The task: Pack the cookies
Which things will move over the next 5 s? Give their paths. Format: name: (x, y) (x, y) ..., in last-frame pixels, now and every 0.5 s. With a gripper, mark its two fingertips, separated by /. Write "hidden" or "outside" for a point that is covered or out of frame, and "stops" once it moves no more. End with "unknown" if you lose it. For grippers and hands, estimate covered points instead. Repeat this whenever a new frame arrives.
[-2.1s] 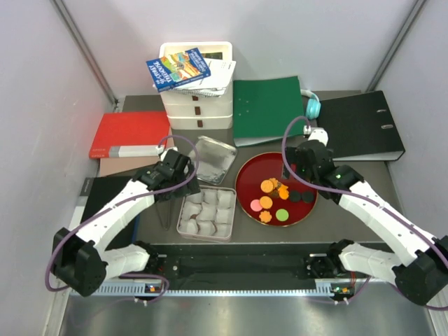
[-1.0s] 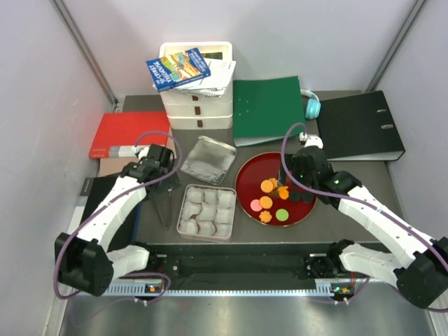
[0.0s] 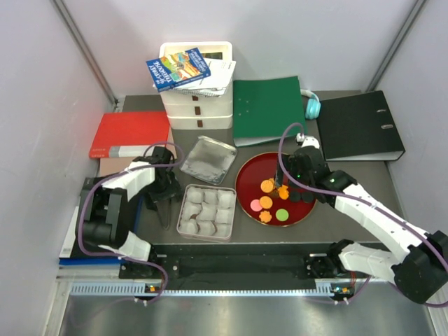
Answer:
metal tongs: (164, 206) (164, 202) (161, 194) (158, 177) (171, 156) (249, 170) (254, 178) (249, 183) (251, 189) (253, 194) (249, 190)
robot's left gripper: (156, 210)/(177, 201) (164, 206)/(173, 203) (159, 193)/(164, 191) (159, 190)/(167, 187) (179, 160)/(186, 159) (245, 175)/(251, 178) (249, 183)/(257, 188) (233, 187)/(245, 193) (234, 192)/(246, 199) (236, 196)/(248, 203) (237, 198)/(246, 203)
robot's right gripper: (276, 177)/(299, 178) (275, 178)/(299, 178) (273, 172)/(297, 173) (273, 169)/(297, 170) (276, 167)/(301, 168) (294, 163)/(320, 169) (301, 174)/(327, 181) stops

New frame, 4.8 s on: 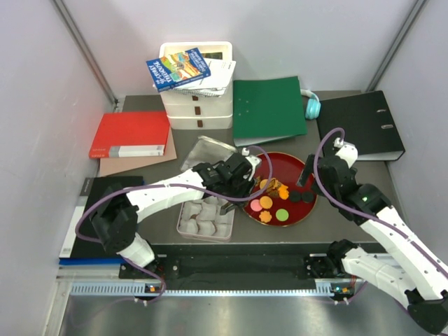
metal tongs: (253, 195) (240, 178) (213, 188) (207, 197) (208, 200) (214, 194) (247, 189) (259, 189) (257, 190) (247, 186) (229, 183)
round orange cookie: (266, 186) (257, 167) (225, 174) (219, 184) (220, 193) (226, 200) stops
orange flower-shaped cookie: (274, 183) (274, 183) (274, 183) (274, 183) (274, 183) (274, 183) (274, 183) (274, 183) (272, 182) (262, 181) (260, 181)
robot's left gripper: (238, 198)/(247, 203) (231, 183)/(241, 189) (201, 190)/(211, 195) (194, 202)/(204, 206) (198, 207)/(210, 211) (200, 199)/(213, 204) (236, 189)/(247, 195) (246, 190)/(256, 197) (246, 191)/(255, 197) (237, 188)/(246, 194) (215, 177)/(228, 183)
robot's right gripper: (301, 175)/(327, 183) (299, 175)/(325, 182) (290, 173)/(316, 179) (288, 172)/(313, 178) (288, 172)/(313, 178) (289, 172)/(313, 178) (293, 173)/(318, 180) (297, 174)/(322, 182) (296, 174)/(322, 182) (296, 174)/(321, 182) (291, 173)/(316, 179)

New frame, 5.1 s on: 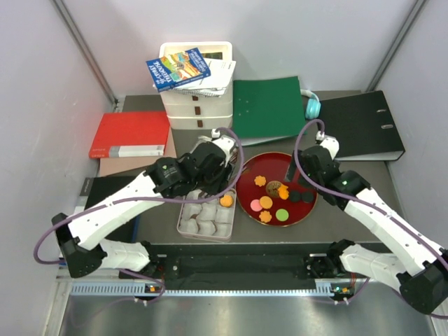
metal tongs: (225, 183) (244, 192) (245, 194) (237, 188) (208, 178) (198, 198) (199, 203) (206, 199) (246, 209) stops
orange flower-shaped cookie: (260, 181) (260, 181) (260, 181) hidden (223, 155) hidden (210, 194) (211, 198) hidden hidden hidden
robot's left gripper: (214, 182)/(227, 188) (231, 193)/(243, 200) (235, 194)/(244, 201) (229, 188)/(236, 194) (194, 185)/(203, 189) (187, 204)/(196, 208) (187, 206)/(198, 211) (193, 199)/(205, 204) (234, 207)/(244, 215) (240, 208)/(249, 217) (238, 206)/(248, 215)

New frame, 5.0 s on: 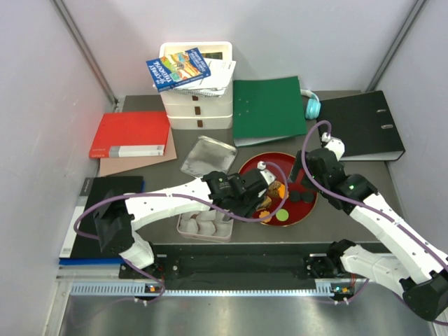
metal tongs: (249, 211) (236, 203) (217, 194) (193, 208) (194, 217) (195, 221) (205, 212) (233, 203) (264, 205) (278, 200) (281, 202)
round orange cookie: (265, 202) (254, 189) (235, 174) (207, 189) (206, 201) (212, 211) (213, 215) stops
robot's left gripper: (238, 206)/(248, 215) (233, 206)/(240, 213) (205, 194)/(215, 199) (183, 213)/(193, 216) (182, 223)/(193, 225) (180, 224)/(194, 228) (194, 205)/(207, 210) (213, 200)/(226, 208) (261, 198)/(271, 208) (267, 199)/(277, 208) (272, 197)/(282, 207)
robot's right gripper: (291, 173)/(316, 180) (291, 174)/(316, 181) (285, 173)/(309, 180) (280, 174)/(304, 180) (280, 174)/(304, 179) (280, 174)/(304, 179) (282, 172)/(306, 178) (286, 172)/(311, 178) (295, 174)/(320, 182) (301, 178)/(326, 186) (306, 171)/(333, 179)

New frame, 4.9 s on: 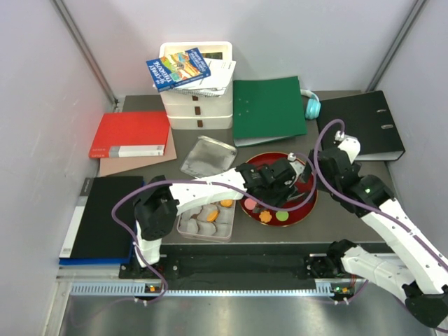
metal tongs: (281, 202) (286, 206) (278, 208) (274, 208) (274, 208) (273, 209) (273, 200) (247, 188) (200, 205) (181, 210) (181, 214)
robot's left gripper: (271, 198)/(281, 207) (275, 201)/(284, 211) (270, 204)/(279, 214) (261, 204)/(270, 214) (263, 204)/(272, 215) (264, 211)/(271, 220) (261, 199)/(267, 207) (241, 182)/(250, 189) (191, 197)/(202, 201) (178, 207)/(188, 209) (177, 214)/(188, 216)
robot's right gripper: (305, 172)/(332, 180) (318, 155)/(345, 166) (333, 149)/(358, 165) (328, 152)/(352, 168) (325, 155)/(349, 170) (325, 155)/(349, 170) (323, 153)/(347, 168) (314, 152)/(338, 166) (298, 155)/(321, 167) (292, 159)/(315, 170) (290, 159)/(313, 169)

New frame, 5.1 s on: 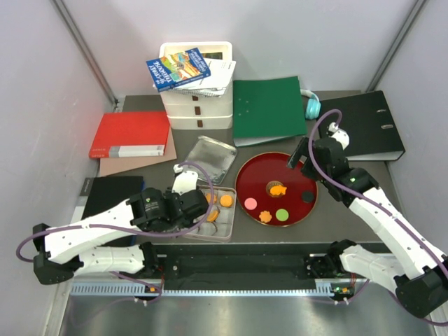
metal tongs: (181, 215) (181, 214) (177, 202) (164, 180) (160, 191) (160, 203) stops
square silver tin lid: (209, 160) (209, 160) (209, 160) (209, 160) (209, 160) (209, 160) (209, 160) (209, 162) (210, 157) (212, 151) (210, 151)
robot's left gripper: (177, 214)/(189, 216) (176, 212)/(191, 215) (176, 197)/(186, 199) (147, 185)/(154, 184) (145, 186)/(165, 185) (148, 179)/(168, 175) (188, 166)/(208, 162) (183, 155)/(203, 152) (180, 153)/(193, 150) (188, 155)/(188, 155) (186, 153)/(186, 153)
robot's right gripper: (290, 159)/(313, 169) (290, 159)/(313, 169) (290, 159)/(313, 169) (289, 161)/(311, 171) (289, 161)/(312, 170) (288, 162)/(311, 170) (287, 163)/(311, 171) (284, 165)/(307, 172) stops

